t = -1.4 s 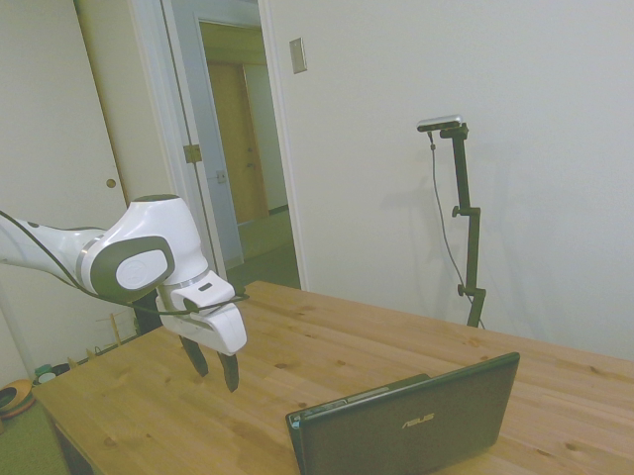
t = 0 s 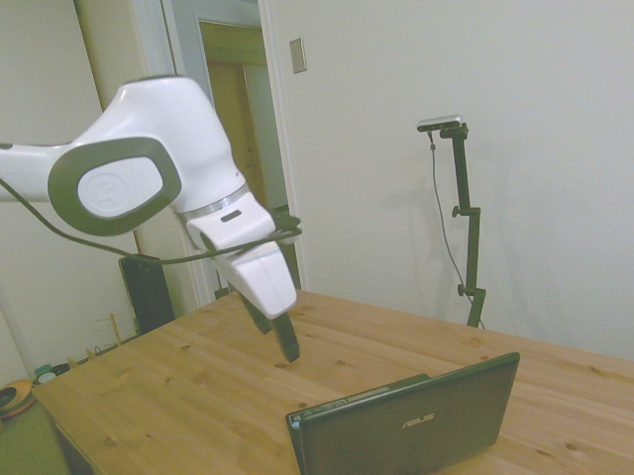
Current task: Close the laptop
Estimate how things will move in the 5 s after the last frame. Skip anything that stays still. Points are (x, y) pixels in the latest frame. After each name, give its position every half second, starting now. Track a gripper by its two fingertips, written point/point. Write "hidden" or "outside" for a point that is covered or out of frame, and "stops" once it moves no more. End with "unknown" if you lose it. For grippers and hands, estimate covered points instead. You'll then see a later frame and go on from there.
black ASUS laptop: (401, 422) (401, 422) (401, 422) (401, 422) (401, 422) (401, 422) (401, 422) (399, 419) (392, 410) (385, 406) (384, 417)
gripper: (284, 360)/(260, 335) (331, 356)/(302, 318) outside/(350, 395) outside/(411, 473) outside/(477, 456) outside/(446, 415) (449, 446)/(423, 414) (437, 407)/(432, 402) (435, 373)/(435, 373) (442, 365)/(442, 365) (408, 361)/(408, 361)

